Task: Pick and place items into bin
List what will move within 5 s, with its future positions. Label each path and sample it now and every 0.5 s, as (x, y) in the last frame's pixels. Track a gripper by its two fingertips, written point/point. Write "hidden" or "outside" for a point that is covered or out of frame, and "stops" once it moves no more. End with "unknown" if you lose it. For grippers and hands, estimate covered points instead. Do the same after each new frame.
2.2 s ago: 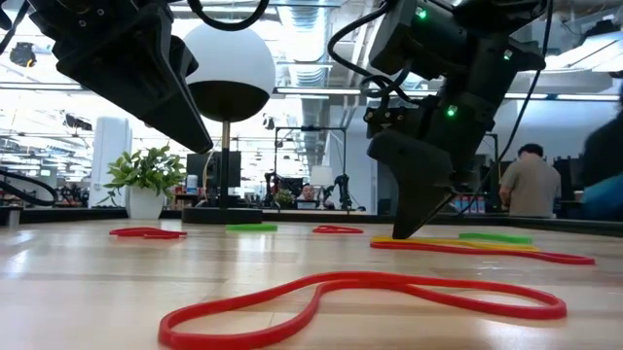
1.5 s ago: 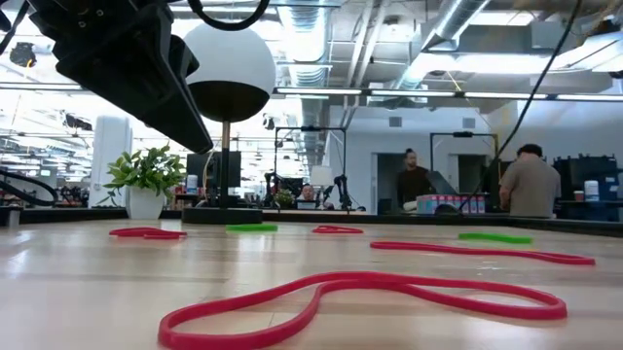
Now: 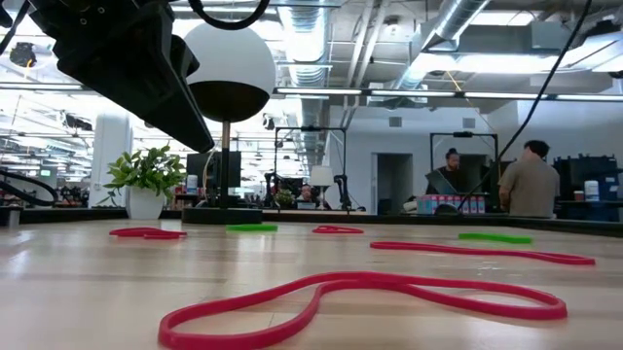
robot's right gripper: outside (572, 72)/(573, 77) outside outside outside outside outside outside outside outside (595, 228)/(590, 225)

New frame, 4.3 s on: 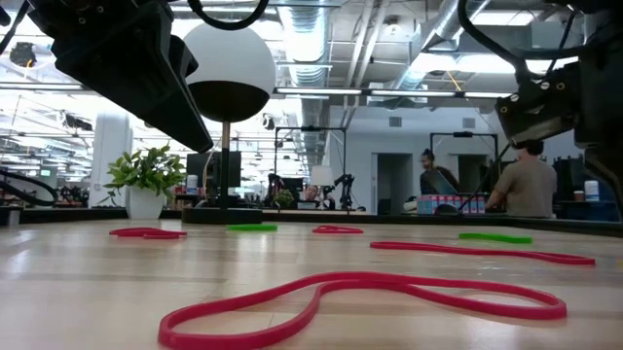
robot's right gripper: outside (578, 235)/(574, 232) (586, 230)/(583, 227) (605, 265)/(603, 262) outside (619, 252)/(617, 249) (615, 261)/(615, 259) (582, 275)/(583, 275) (575, 273)/(575, 273) (554, 143)/(554, 143) (600, 140)/(595, 148)

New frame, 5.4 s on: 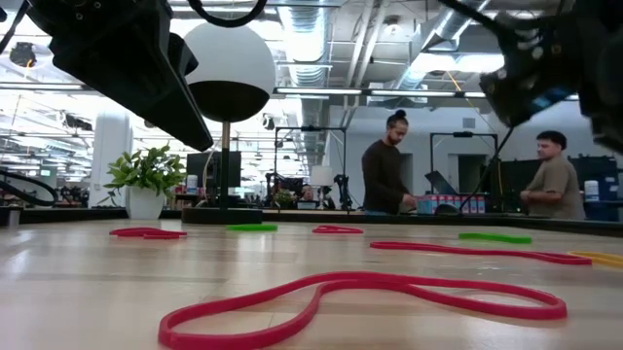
robot's left gripper: (208, 148)/(204, 148) (208, 148)/(204, 148) (208, 148)/(204, 148) (208, 148)/(204, 148) (203, 165)/(198, 166) (208, 181)/(203, 183) (242, 157)/(240, 157) (239, 168)/(239, 171) (169, 201)/(167, 205) (164, 244)/(162, 248) (178, 244)/(177, 246)

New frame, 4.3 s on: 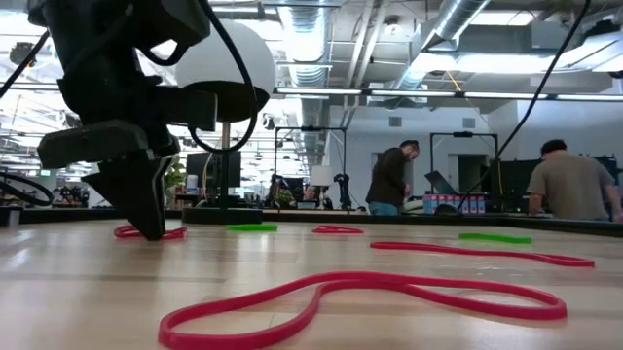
red rubber band: (150, 232) (152, 232) (157, 232) (205, 141) hidden (326, 7) hidden hidden (324, 7) (315, 5) (315, 9)
robot's left gripper: (163, 236)/(160, 241) (168, 246)/(167, 250) (184, 244)/(184, 244) (214, 142)/(214, 142) outside outside outside outside outside outside outside

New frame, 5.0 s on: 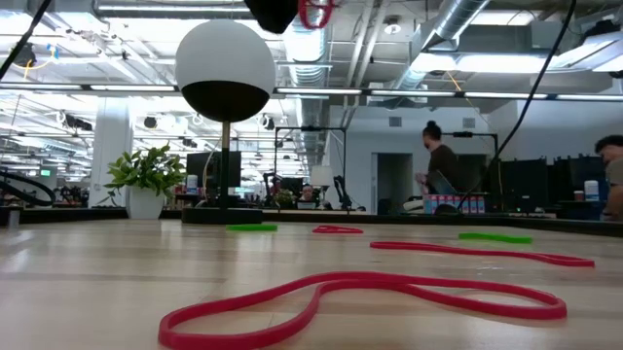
red rubber band: (360, 305) (360, 305) (360, 305) (360, 305) (360, 305) (360, 305) (352, 297) (311, 256) (269, 110) (244, 21) (225, 16)
robot's left gripper: outside (332, 15)/outside (298, 61)/(290, 36) (298, 61)/(290, 35) (254, 126)/(228, 103) (333, 233)/(328, 230) (346, 281)/(342, 289) (328, 295)/(328, 296) (279, 34)/(279, 34) outside outside
robot's right gripper: outside outside outside outside outside outside outside outside outside outside (273, 35)/(282, 54)

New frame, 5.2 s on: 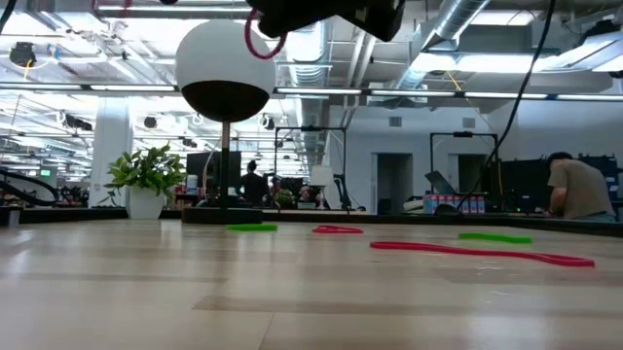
red rubber band: (216, 14) (166, 9) (117, 15) (125, 52) (140, 62) (305, 126) (540, 214) hidden hidden hidden hidden
robot's left gripper: outside outside outside outside outside (191, 3)/outside (165, 65)/(144, 51) (148, 111)/(129, 104) stops
robot's right gripper: (255, 12)/(265, 34) outside outside outside outside (229, 1)/(229, 1) outside outside outside outside outside

